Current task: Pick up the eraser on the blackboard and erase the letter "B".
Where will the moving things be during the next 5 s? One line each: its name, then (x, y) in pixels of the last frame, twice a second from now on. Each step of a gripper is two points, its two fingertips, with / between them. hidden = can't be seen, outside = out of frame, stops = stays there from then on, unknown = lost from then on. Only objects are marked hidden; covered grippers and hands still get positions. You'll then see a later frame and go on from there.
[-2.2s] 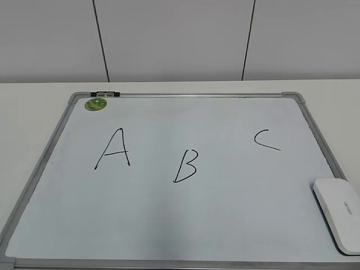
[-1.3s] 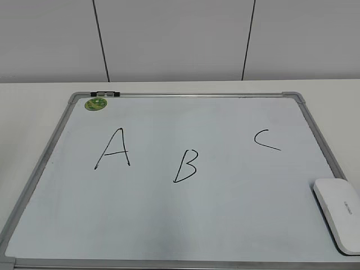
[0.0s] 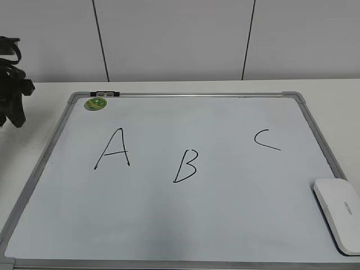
robot's left gripper: (17, 119)/(34, 119) (37, 126)/(52, 127) (47, 144)/(61, 144) (51, 149)/(64, 149) (59, 149)/(64, 149) (60, 149)/(64, 149) (61, 149)/(64, 149) (61, 149)/(65, 149) stops
robot's right gripper: outside outside outside outside outside outside outside outside outside (353, 206)/outside (336, 207)/outside

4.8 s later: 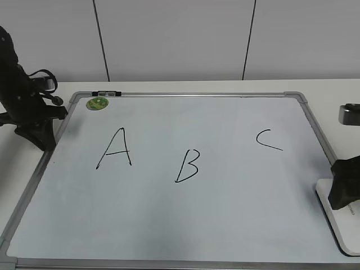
white board eraser: (345, 215) (345, 215) (345, 215) (345, 216) (324, 200) (272, 159) (244, 143) (229, 141) (219, 141) (213, 142) (207, 143)
robot's right gripper: (337, 206)/outside (330, 216)/outside (330, 219)/outside (331, 221)/outside (315, 206)/(346, 207) (260, 150)/(285, 146) (216, 144)/(237, 139) (208, 138)/(229, 132) (208, 144)/(229, 138) (207, 146)/(228, 140) (198, 150)/(218, 142)

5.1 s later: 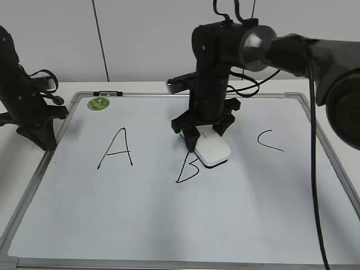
white board eraser: (206, 143) (176, 156) (164, 164) (183, 153) (202, 148) (184, 165) (177, 168) (227, 139) (301, 120) (319, 122) (318, 130)
robot's right gripper: (191, 151)/(211, 142) (149, 168)/(171, 157) (139, 172)/(162, 161) (167, 156)/(189, 146) (192, 149)/(213, 140) (174, 165)/(196, 154) (149, 183)/(172, 168) (212, 122)/(235, 115) (287, 115)/(314, 112) (298, 124)/(325, 123) (302, 136)/(328, 136)

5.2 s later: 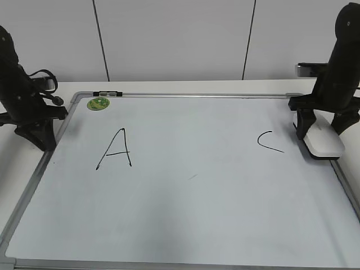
white board eraser: (318, 134) (317, 138) (317, 141) stops
robot's left gripper: (62, 150)/(67, 150) (62, 150)/(67, 150) (62, 150)/(67, 150) (63, 150)/(68, 149) (40, 112)/(67, 111) (0, 70)/(35, 69) outside outside stops
robot's right gripper: (302, 136)/(328, 136) (302, 136)/(328, 136) (301, 143)/(327, 142) (299, 143)/(331, 142) (302, 133)/(335, 132) (321, 108)/(355, 107) (334, 147)/outside outside outside stops

